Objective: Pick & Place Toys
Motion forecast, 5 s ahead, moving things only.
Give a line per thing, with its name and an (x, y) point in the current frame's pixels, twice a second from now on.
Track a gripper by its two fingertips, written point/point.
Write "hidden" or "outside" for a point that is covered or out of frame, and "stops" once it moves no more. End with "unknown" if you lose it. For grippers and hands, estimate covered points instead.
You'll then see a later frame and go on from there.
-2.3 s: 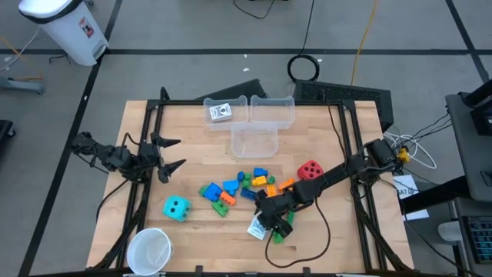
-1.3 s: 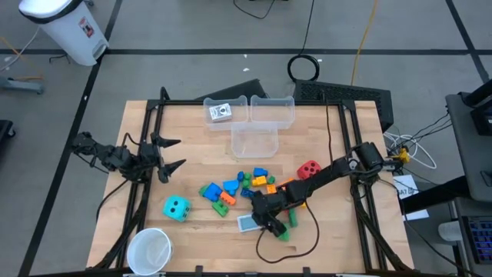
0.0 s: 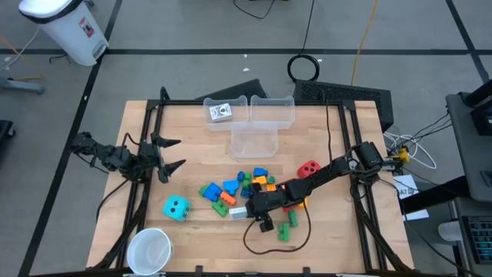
blue card box: (241, 213) (244, 217) (257, 190) (263, 170) (261, 168) (258, 166) (257, 164) (254, 158) (245, 140) (227, 112) (224, 109)
robot's left gripper: (182, 142)/(186, 160) (182, 142)/(186, 160) (182, 142)/(186, 162) (181, 158)/(177, 180) (187, 155)/(183, 176) (216, 154)/(217, 174) (248, 154)/(250, 175) (253, 157)/(253, 164) (231, 129)/(232, 132) (221, 105)/(222, 106) (224, 108)/(225, 109)
robot's right gripper: (246, 215)/(245, 209) (251, 215)/(250, 214) (261, 191)/(261, 190) (264, 173)/(264, 171) (262, 171)/(262, 170) (258, 168)/(258, 166) (257, 164)/(257, 163) (258, 165)/(257, 163) (265, 156)/(267, 148) stops

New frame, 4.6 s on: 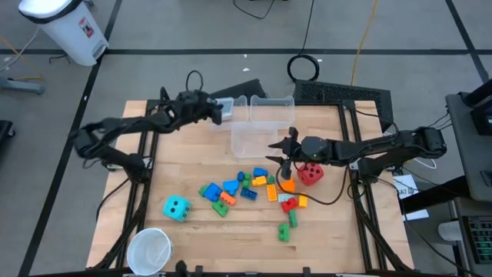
blue card box: (223, 106) (224, 110) (232, 119) stops
red die: (310, 172) (310, 172) (310, 172) (310, 172) (310, 172) (310, 172) (310, 172) (310, 172) (309, 172) (308, 170) (295, 163)
robot's left gripper: (221, 104)/(223, 105) (222, 109)/(224, 109) (219, 107)/(228, 109) (216, 100)/(224, 107) (211, 112)/(217, 122) (209, 113)/(216, 123) stops
robot's right gripper: (266, 155)/(268, 146) (266, 155)/(268, 146) (266, 155)/(268, 147) (267, 155)/(268, 147) (266, 155)/(269, 146) (269, 156)/(272, 147) (283, 193)/(280, 172) (316, 189)/(312, 170) (310, 182)/(309, 167) (312, 179)/(311, 172) (300, 178)/(300, 171)

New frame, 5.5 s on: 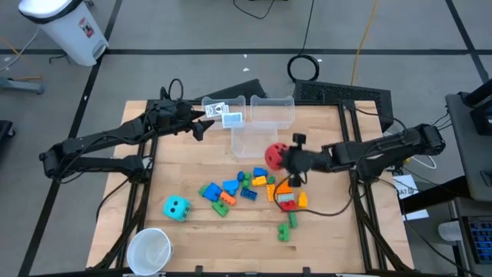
red die: (278, 156) (273, 138) (267, 119) (264, 110) (269, 114) (276, 113) (278, 113) (278, 112) (274, 112) (269, 110) (266, 110)
robot's left gripper: (206, 113)/(214, 120) (206, 112)/(214, 121) (206, 112)/(214, 121) (205, 111)/(214, 119) (205, 113)/(214, 122) (202, 133)/(208, 146) (201, 127)/(209, 140) stops
robot's right gripper: (278, 159)/(279, 153) (262, 121)/(263, 116) (262, 110)/(264, 106) (260, 115)/(261, 109) (256, 119)/(260, 105) (264, 127)/(270, 112) (285, 104)/(287, 99) (289, 112)/(289, 112) (284, 113)/(284, 113) (265, 109)/(265, 109) (277, 103)/(277, 103)

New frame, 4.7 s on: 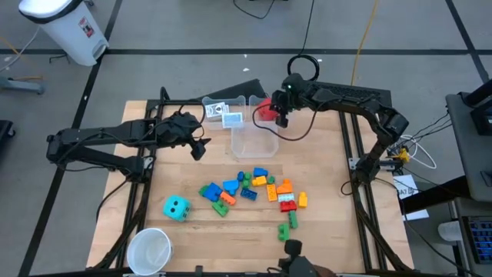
red die: (268, 110) (265, 110) (260, 111) (256, 112) stops
robot's left gripper: (202, 126)/(211, 138) (203, 125)/(211, 138) (203, 125)/(212, 138) (203, 125)/(212, 138) (203, 125)/(212, 138) (203, 125)/(212, 138) (203, 125)/(212, 138) (208, 138)/(213, 153) (192, 187)/(192, 205) (169, 200)/(170, 218) (176, 198)/(175, 214)
robot's right gripper: (270, 107)/(270, 107) (276, 106)/(276, 106) (266, 109)/(266, 109) (269, 104)/(269, 104) (265, 116)/(265, 116) (268, 110)/(268, 110) (260, 107)/(260, 107) (261, 109)/(261, 109) (267, 122)/(267, 122) (269, 132)/(269, 132) (269, 133)/(269, 133)

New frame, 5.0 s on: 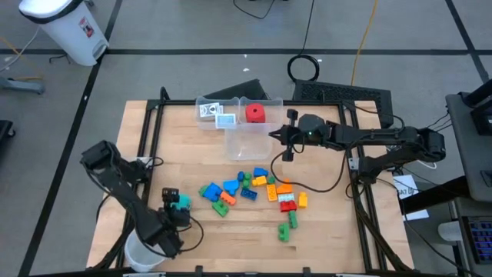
turquoise die: (178, 205) (180, 200) (184, 195) (201, 184) (217, 173) (226, 166) (229, 162) (232, 158) (247, 136) (265, 110) (270, 107)
white cup with ghost face: (146, 249) (151, 238) (155, 229) (157, 225) (158, 221) stops
robot's left gripper: (176, 198)/(175, 214) (179, 199)/(179, 207) (182, 199)/(182, 205) (192, 193)/(193, 197) (208, 170)/(209, 174) (226, 161)/(226, 163) (233, 158)/(233, 158) (234, 153)/(235, 156) (225, 132)/(228, 141) (225, 129)/(228, 139) (222, 122)/(226, 131)
robot's right gripper: (269, 133)/(269, 133) (269, 133)/(269, 133) (269, 133)/(269, 133) (269, 134)/(269, 134) (257, 164)/(256, 153) (243, 171)/(245, 155) (241, 167)/(243, 156) (241, 163)/(242, 160) (249, 156)/(249, 156) (276, 114)/(276, 114) (278, 112)/(278, 112)

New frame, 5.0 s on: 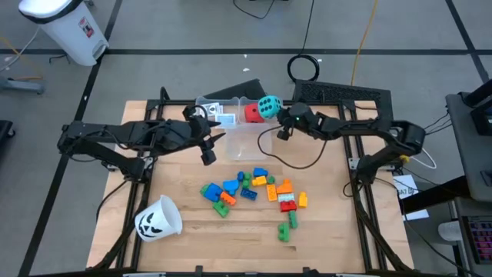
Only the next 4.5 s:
robot's left gripper: (222, 122)/(226, 131) (222, 122)/(226, 131) (222, 122)/(226, 130) (221, 122)/(225, 131) (221, 122)/(225, 131) (220, 127)/(224, 136) (188, 188)/(186, 197) (203, 192)/(202, 201) (218, 170)/(218, 179) (219, 157)/(220, 164)
robot's right gripper: (278, 112)/(278, 112) (279, 114)/(280, 111) (274, 107)/(280, 98) (273, 105)/(274, 105) (277, 111)/(277, 111) (274, 107)/(274, 107) (266, 116)/(266, 116) (266, 125)/(266, 125) (279, 149)/(279, 146) (298, 199)/(296, 183)

